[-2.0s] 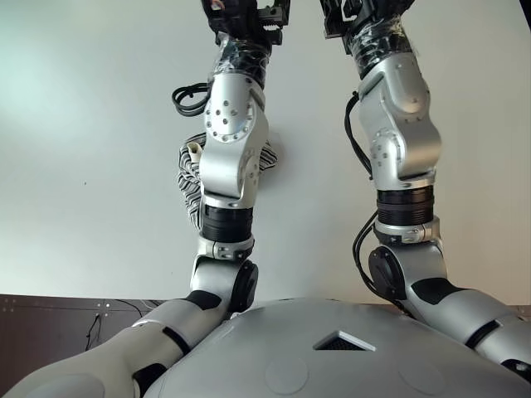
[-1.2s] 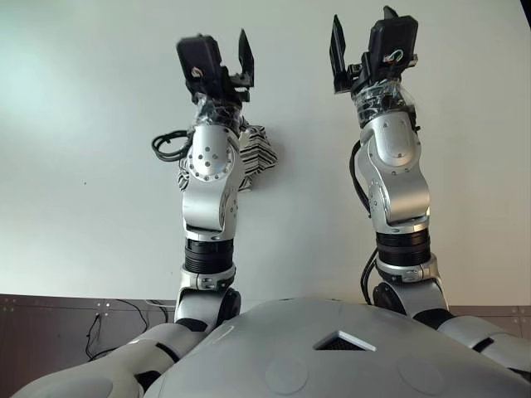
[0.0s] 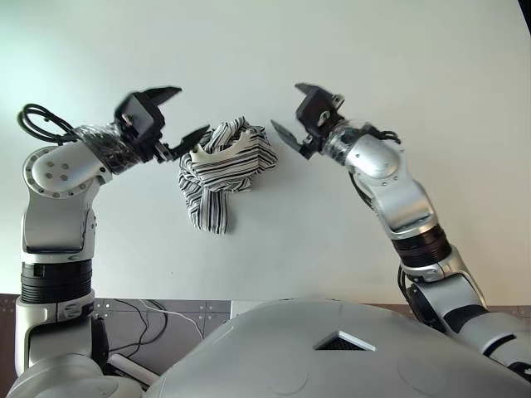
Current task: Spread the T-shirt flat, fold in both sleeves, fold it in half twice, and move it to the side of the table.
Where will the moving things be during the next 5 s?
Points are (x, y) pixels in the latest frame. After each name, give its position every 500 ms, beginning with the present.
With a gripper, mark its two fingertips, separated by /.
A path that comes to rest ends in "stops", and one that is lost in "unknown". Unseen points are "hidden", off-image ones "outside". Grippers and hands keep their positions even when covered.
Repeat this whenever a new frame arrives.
black and white striped T-shirt: (224, 168) (225, 168) (247, 169) (276, 171) (271, 169) (267, 167) (265, 166) (266, 168) (268, 169) (253, 201) (260, 209)
left gripper: (182, 89)/(210, 125) (199, 146)/(219, 180) (204, 187)/(220, 218) (207, 184)/(224, 213) (215, 178)/(230, 207) (223, 173)/(237, 202) (227, 166)/(239, 195) (222, 157)/(236, 187) (218, 148)/(232, 179) (207, 119)/(231, 153) (223, 157)/(239, 187)
right gripper: (271, 120)/(295, 85) (265, 153)/(280, 133) (305, 157)/(314, 148) (357, 161)/(364, 153) (356, 156)/(362, 149) (356, 151)/(360, 145) (355, 152)/(359, 146) (354, 163)/(360, 154) (353, 173)/(360, 162) (348, 152)/(353, 147) (354, 201)/(358, 194)

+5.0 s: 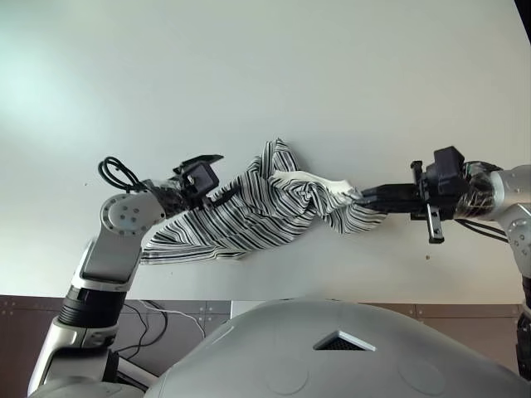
black and white striped T-shirt: (260, 209) (282, 179) (269, 169) (261, 177) (258, 176) (247, 167) (240, 154) (234, 143) (234, 141) (234, 138) (231, 134)
left gripper: (223, 157)/(239, 187) (226, 167)/(242, 195) (208, 146)/(230, 175) (217, 128)/(240, 166) (229, 93)/(247, 137) (173, 80)/(197, 123) (193, 120)/(217, 166) (205, 156)/(225, 204) (182, 175)/(188, 218) (169, 184)/(168, 224) (166, 188)/(167, 228)
right gripper: (354, 201)/(358, 194) (372, 98)/(380, 92) (360, 91)/(371, 82) (351, 135)/(364, 119) (322, 194)/(333, 170) (355, 177)/(360, 155) (315, 193)/(323, 171) (278, 205)/(289, 184) (253, 204)/(265, 184) (228, 200)/(238, 184) (251, 180)/(257, 168)

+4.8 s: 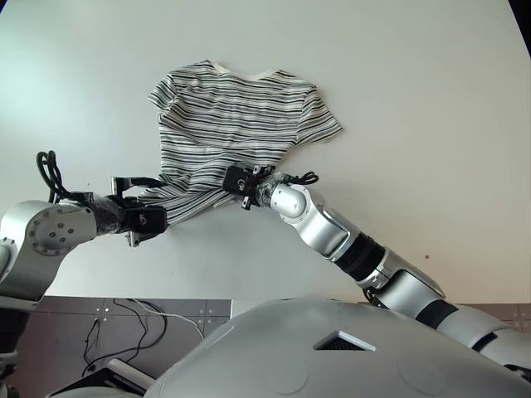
black and white striped T-shirt: (232, 133) (230, 135) (230, 133) (256, 119) (272, 116) (277, 114) (279, 113) (281, 112) (281, 113) stops
left gripper: (168, 184)/(168, 224) (164, 194)/(165, 235) (222, 142)/(239, 190) (219, 144)/(236, 191) (228, 180)/(234, 221) (229, 173)/(236, 213) (227, 155)/(238, 195) (226, 137)/(240, 177) (231, 144)/(243, 184) (237, 151)/(247, 191) (243, 158)/(251, 198)
right gripper: (224, 185)/(230, 172) (292, 172)/(299, 162) (248, 142)/(261, 124) (285, 122)/(296, 105) (308, 109)/(323, 95) (312, 128)/(327, 113) (311, 156)/(326, 138) (311, 184)/(324, 163) (304, 179)/(319, 161) (298, 174)/(314, 158) (291, 168)/(309, 155)

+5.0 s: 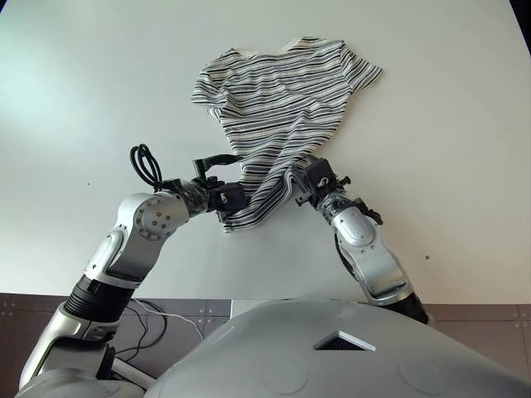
black and white striped T-shirt: (280, 116) (279, 116) (277, 115) (266, 130) (267, 137) (271, 147) (277, 159) (284, 170) (285, 182) (284, 194) (279, 197)
left gripper: (243, 158)/(251, 198) (238, 156)/(247, 197) (235, 156)/(245, 196) (223, 170)/(231, 212) (210, 166)/(222, 206) (209, 174)/(222, 212) (215, 188)/(227, 227) (221, 202)/(233, 241) (207, 179)/(224, 218) (181, 131)/(207, 171) (164, 130)/(187, 170)
right gripper: (291, 168)/(309, 155) (297, 173)/(309, 162) (302, 166)/(313, 155) (423, 136)/(446, 140) (347, 168)/(363, 159) (323, 192)/(335, 178) (333, 212)/(344, 197) (344, 231)/(354, 216) (340, 221)/(349, 205) (328, 192)/(335, 174) (326, 182)/(334, 165)

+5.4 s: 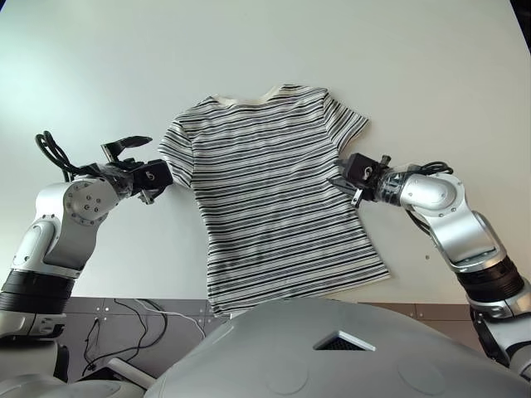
black and white striped T-shirt: (275, 197) (283, 191) (314, 170) (313, 170) (312, 168) (314, 166) (314, 164) stops
left gripper: (153, 138)/(170, 179) (144, 116)/(167, 159) (145, 107)/(169, 150) (212, 104)/(231, 144) (192, 82)/(225, 114) (143, 92)/(185, 122) (151, 88)/(179, 125) (158, 84)/(173, 128) (169, 80)/(176, 128) (185, 77)/(191, 124) (202, 74)/(207, 119)
right gripper: (327, 179)/(334, 162) (346, 126)/(357, 110) (386, 109)/(399, 95) (381, 112)/(395, 98) (378, 110)/(391, 97) (382, 104)/(395, 91) (386, 74)/(402, 63) (391, 45)/(410, 34) (390, 30)/(411, 19) (381, 37)/(402, 26) (373, 44)/(392, 33)

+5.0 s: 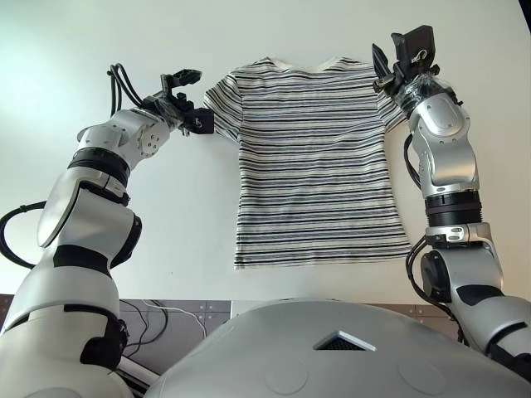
left gripper: (202, 74)/(207, 119) (203, 86)/(206, 115) (204, 99)/(205, 111) (221, 97)/(224, 109) (242, 91)/(249, 108) (264, 85)/(273, 106) (225, 71)/(245, 96) (172, 55)/(204, 83) (184, 56)/(217, 84) (194, 61)/(224, 89) (203, 66)/(231, 94)
right gripper: (373, 44)/(392, 33) (372, 47)/(392, 37) (372, 51)/(391, 41) (372, 53)/(391, 43) (372, 54)/(391, 45) (372, 56)/(392, 47) (396, 89)/(412, 74) (426, 130)/(436, 107) (417, 124)/(425, 98) (414, 114)/(421, 97) (412, 104)/(417, 97)

